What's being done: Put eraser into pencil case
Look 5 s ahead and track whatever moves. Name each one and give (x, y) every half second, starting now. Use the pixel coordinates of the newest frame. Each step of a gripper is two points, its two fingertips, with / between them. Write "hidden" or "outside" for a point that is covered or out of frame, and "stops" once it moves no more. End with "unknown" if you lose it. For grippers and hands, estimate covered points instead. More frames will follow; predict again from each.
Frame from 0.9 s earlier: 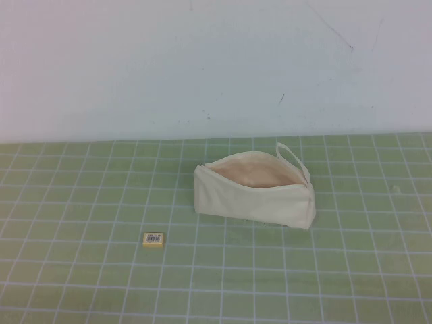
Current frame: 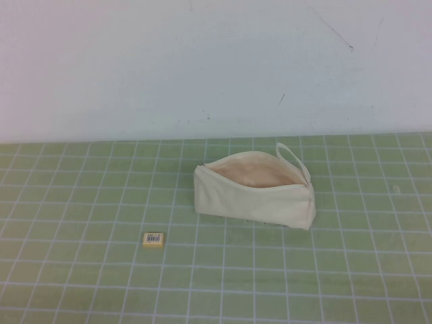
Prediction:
robot's left gripper: outside outside (0, 304)/(0, 304) (21, 289)/(21, 289) (80, 232)/(80, 232) (142, 227)/(154, 231) (139, 235)/(164, 240) (149, 238)/(162, 240) (148, 194)/(155, 195) (236, 140)/(242, 142) (237, 156)/(259, 163)

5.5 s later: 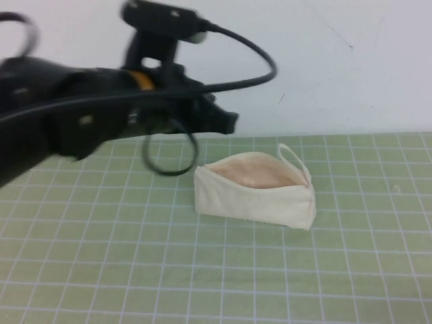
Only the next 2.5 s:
robot's left gripper: (205, 102)/(207, 103) (102, 170)/(103, 170) (0, 247)/(0, 247) outside outside outside

